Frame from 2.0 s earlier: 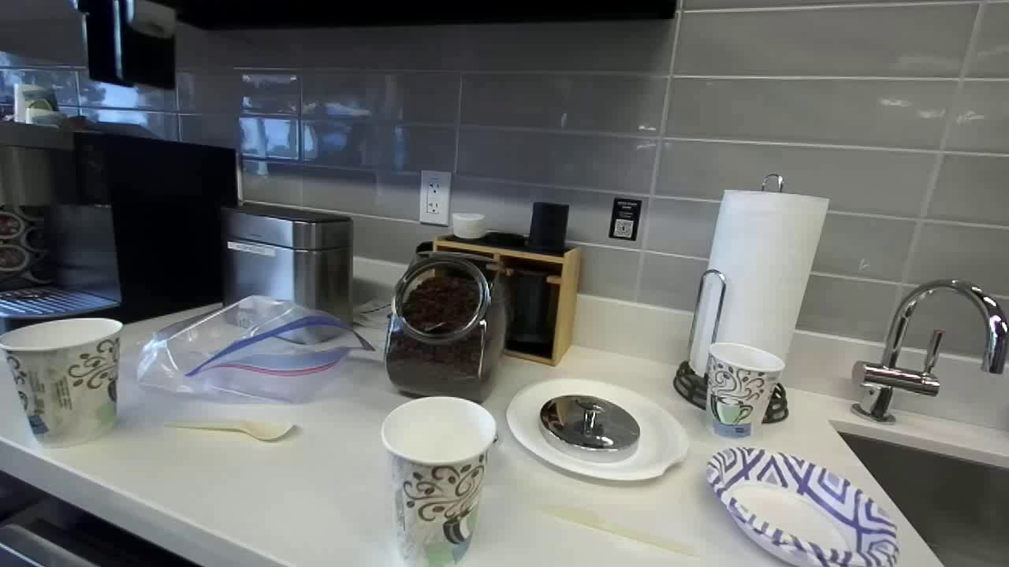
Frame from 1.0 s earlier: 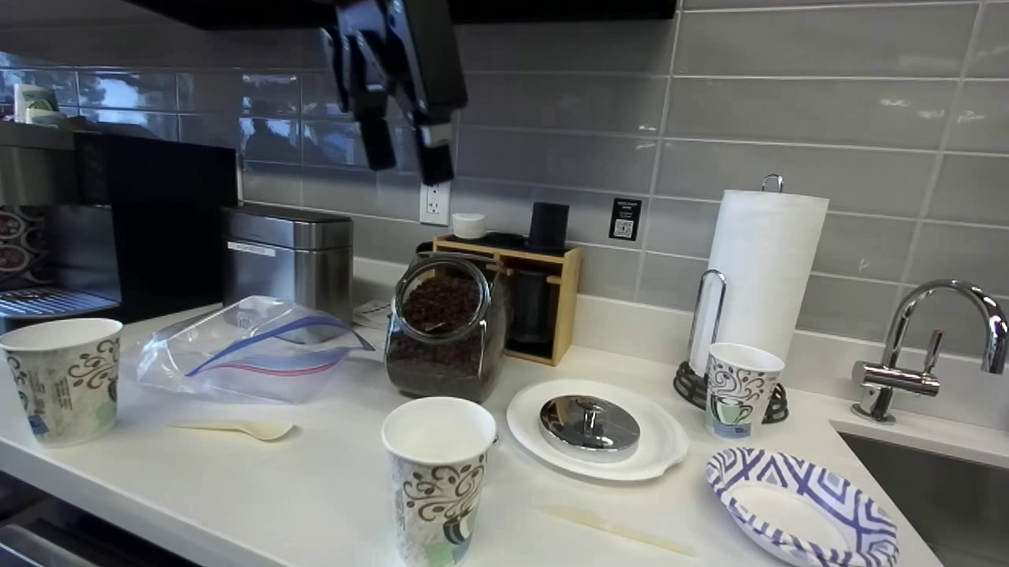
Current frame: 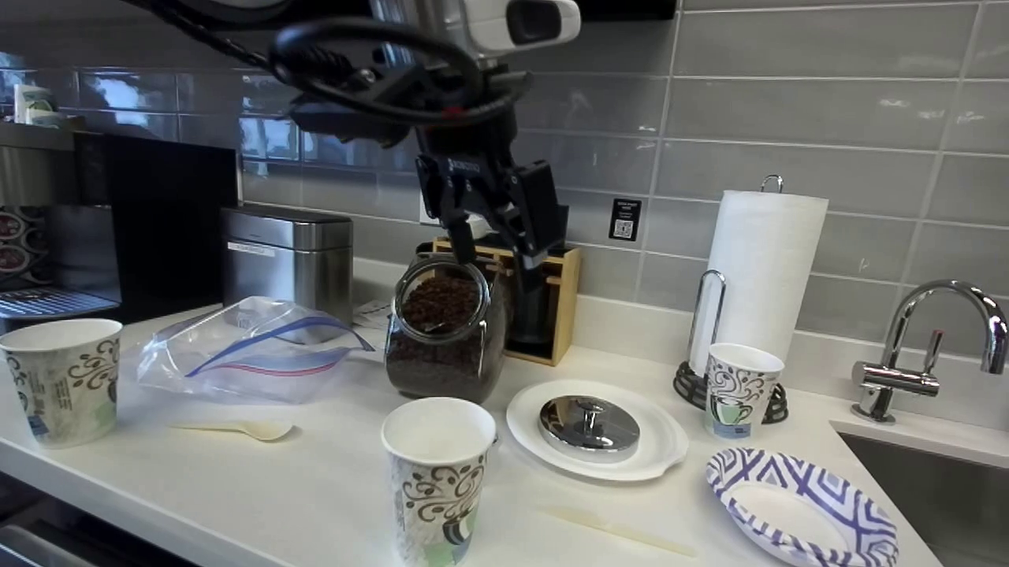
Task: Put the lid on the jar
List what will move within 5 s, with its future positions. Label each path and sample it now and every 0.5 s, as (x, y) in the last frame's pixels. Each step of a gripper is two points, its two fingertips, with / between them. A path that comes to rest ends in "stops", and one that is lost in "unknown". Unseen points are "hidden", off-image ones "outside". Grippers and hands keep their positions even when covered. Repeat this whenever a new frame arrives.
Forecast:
gripper: (530, 288)/(469, 263) (592, 330)/(521, 306) (596, 330)/(525, 307) (613, 357)/(542, 332) (635, 385)/(564, 358) (636, 391)/(568, 366) (626, 390)/(563, 367) (624, 400)/(562, 378) (620, 407)/(559, 384) (621, 412)/(560, 390) (621, 418)/(559, 397)

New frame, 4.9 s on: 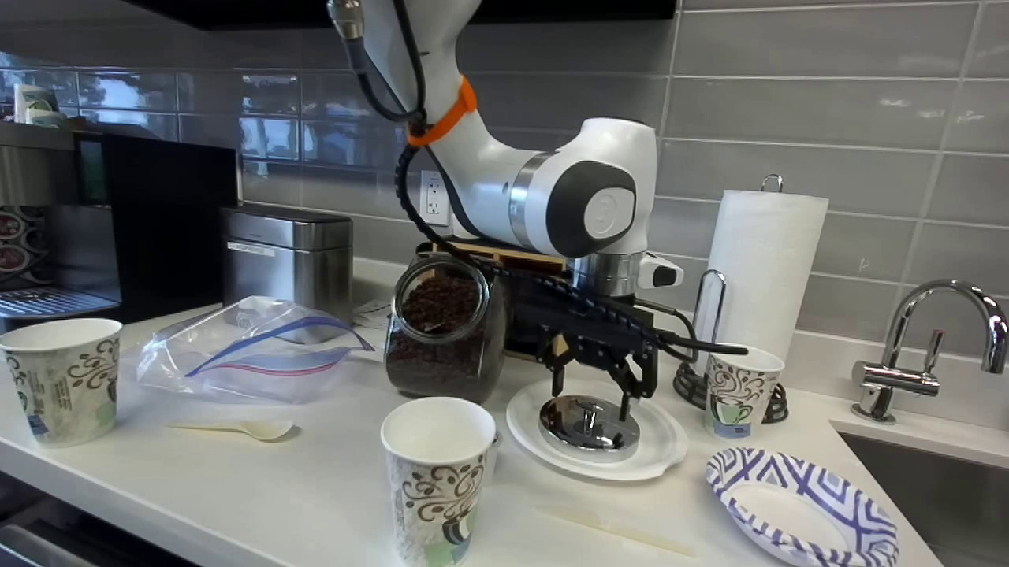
shiny metal lid: (590, 427) (589, 427) (590, 422) (605, 400) (604, 364) (566, 315) (526, 291) (487, 268) (455, 254) (443, 260) (430, 267)
gripper: (622, 416)/(560, 395) (607, 422)/(566, 408) (605, 419)/(574, 409) (623, 396)/(591, 386) (624, 357)/(589, 349) (585, 306)/(551, 299) (523, 277)/(492, 269) (503, 267)/(472, 259) (460, 235)/(431, 229) (457, 246)/(425, 240) (444, 249)/(412, 245)

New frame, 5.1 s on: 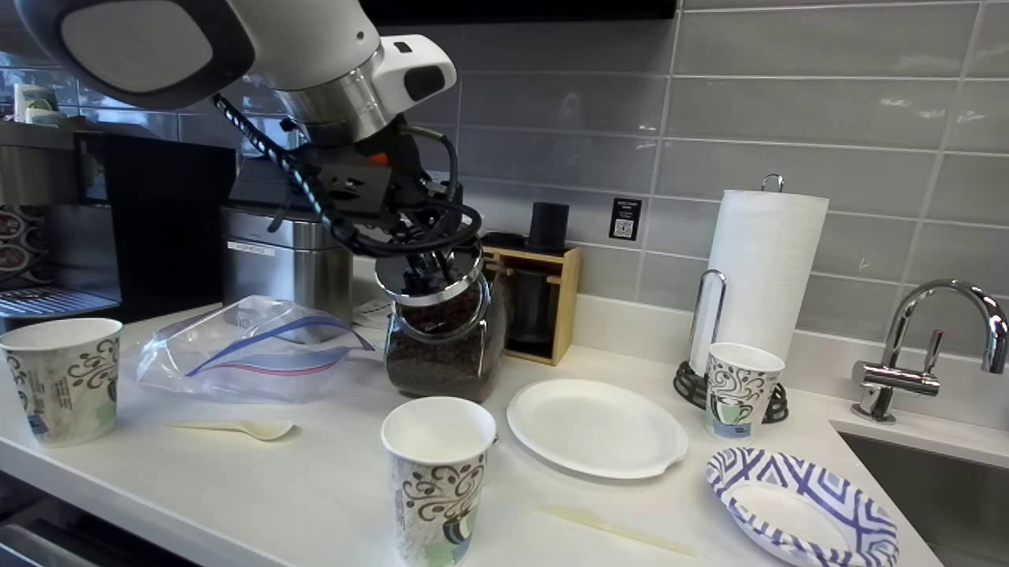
shiny metal lid: (429, 269) (426, 278) (432, 287) (438, 285) (435, 296) stops
gripper: (442, 253)/(410, 249) (442, 262)/(409, 257) (447, 270)/(415, 265) (454, 268)/(422, 263) (453, 281)/(422, 276) (451, 280)/(421, 275) (451, 292)/(421, 288) (458, 295)/(421, 290) (477, 301)/(416, 293) (477, 298)/(415, 290) (480, 293)/(415, 288)

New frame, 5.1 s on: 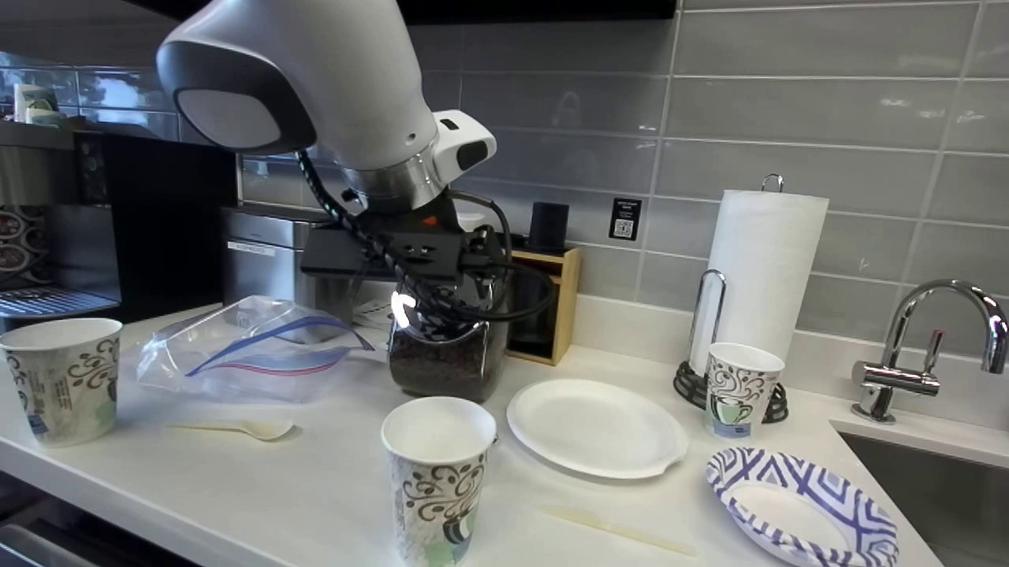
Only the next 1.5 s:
gripper: (480, 291)/(414, 287) (486, 283)/(419, 279) (482, 293)/(413, 283) (468, 254)/(397, 239)

